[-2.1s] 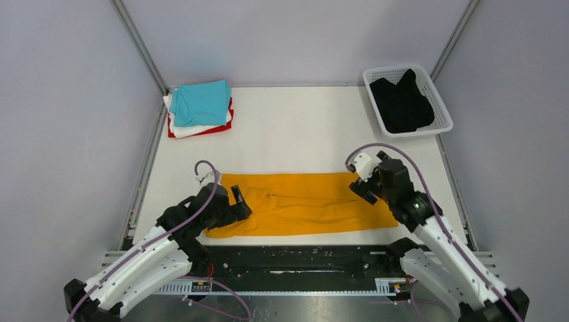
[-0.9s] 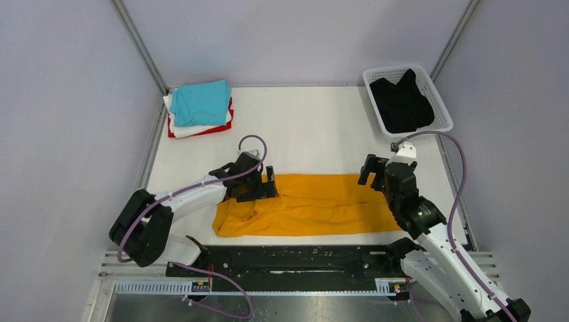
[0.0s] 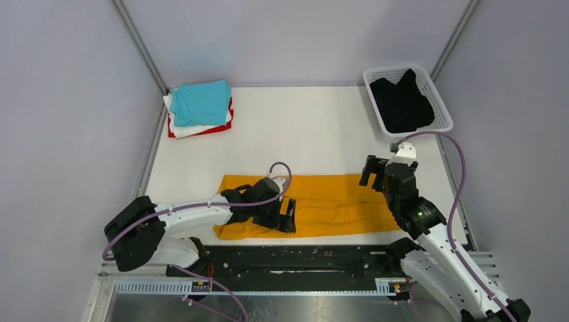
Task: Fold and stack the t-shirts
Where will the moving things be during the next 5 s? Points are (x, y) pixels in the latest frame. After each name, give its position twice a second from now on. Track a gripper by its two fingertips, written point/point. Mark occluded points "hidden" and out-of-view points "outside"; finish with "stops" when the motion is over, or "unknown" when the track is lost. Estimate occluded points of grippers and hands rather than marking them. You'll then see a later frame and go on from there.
orange t-shirt: (307, 205) (307, 206) (307, 206) (307, 206) (307, 206) (307, 207) (309, 208) (311, 205) (317, 183) (310, 181) (306, 182)
robot's left gripper: (273, 225)/(295, 231) (258, 193)/(282, 193) (258, 200)/(281, 198) (274, 206)/(296, 207) (289, 229)/(307, 241) (275, 198)/(298, 199) (287, 207)/(309, 210) (261, 197)/(282, 191) (280, 141)/(295, 128) (310, 107)/(318, 93) (306, 104)/(319, 92)
robot's right gripper: (364, 168)/(391, 172) (364, 169)/(391, 173) (364, 170)/(391, 173) (365, 170)/(392, 173) (365, 170)/(392, 173) (365, 170)/(391, 173) (364, 171)/(391, 174) (353, 179)/(379, 183) (328, 191)/(350, 195) (283, 203)/(303, 203) (298, 185)/(321, 183)

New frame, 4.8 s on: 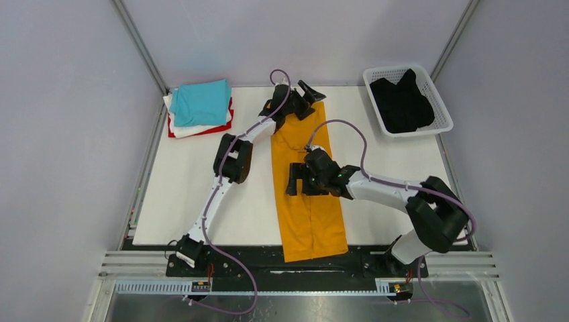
orange t-shirt: (307, 182) (305, 180) (297, 169) (294, 164) (293, 164) (293, 164) (293, 164) (293, 153) (293, 146) stops
robot's left gripper: (314, 108)/(324, 95) (267, 94)/(286, 85) (232, 152)/(255, 141) (245, 179)/(265, 173) (261, 235)/(277, 233) (274, 235)/(275, 235) (273, 242)/(274, 242) (279, 193)/(280, 193) (275, 155)/(275, 155) (269, 151)/(274, 149) (253, 168)/(274, 161)
robot's right gripper: (287, 191)/(309, 191) (296, 184)/(319, 180) (284, 171)/(306, 167) (294, 170)/(318, 168) (313, 221)/(333, 221) (319, 229)/(322, 229) (321, 237)/(321, 237) (313, 192)/(313, 192) (313, 155)/(313, 155) (307, 142)/(318, 146) (316, 166)/(336, 171)

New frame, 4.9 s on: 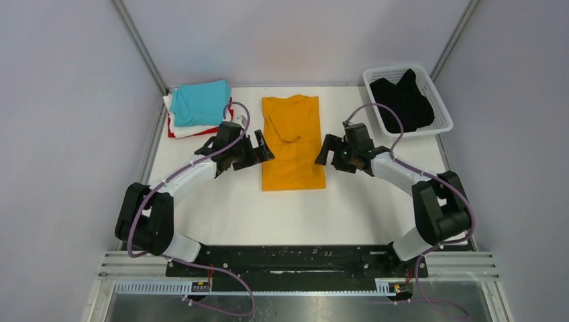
orange t-shirt: (293, 143) (293, 143) (293, 143) (294, 161) (296, 165) (296, 159) (297, 154) (298, 152) (298, 152) (292, 145) (253, 119)
robot's left gripper: (253, 164)/(274, 157) (258, 191)/(271, 187) (270, 188)/(271, 188) (267, 202)/(268, 202) (266, 162)/(267, 162) (266, 138)/(267, 138) (268, 133)/(272, 131) (258, 143)/(279, 136) (268, 153)/(281, 151) (271, 143)/(272, 143) (236, 110)/(237, 110)
robot's right gripper: (316, 162)/(336, 167) (315, 181)/(330, 186) (319, 185)/(319, 185) (321, 209)/(321, 209) (328, 172)/(328, 172) (325, 144)/(325, 144) (322, 135)/(322, 136) (322, 130)/(339, 140) (335, 148)/(354, 156) (347, 151)/(369, 157) (354, 154)/(377, 160)

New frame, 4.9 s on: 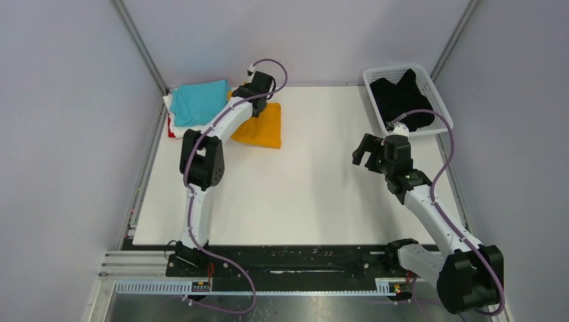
orange t-shirt: (256, 122) (227, 101) (219, 91) (211, 89) (203, 97) (199, 98) stops
robot's left gripper: (238, 111)/(239, 111) (215, 85)/(216, 86) (209, 67)/(210, 68) (195, 69)/(196, 69) (186, 85)/(187, 85) (168, 89)/(192, 89) (188, 92)/(211, 87) (197, 90)/(218, 84) (199, 94)/(220, 88) (197, 109)/(221, 97) (203, 168)/(226, 157)
robot's right gripper: (354, 153)/(377, 160) (351, 156)/(374, 162) (351, 155)/(374, 161) (351, 154)/(373, 161) (350, 154)/(373, 161) (350, 154)/(373, 161) (351, 154)/(374, 161) (352, 155)/(374, 163) (352, 156)/(374, 163) (362, 159)/(385, 168) (362, 172)/(383, 181)

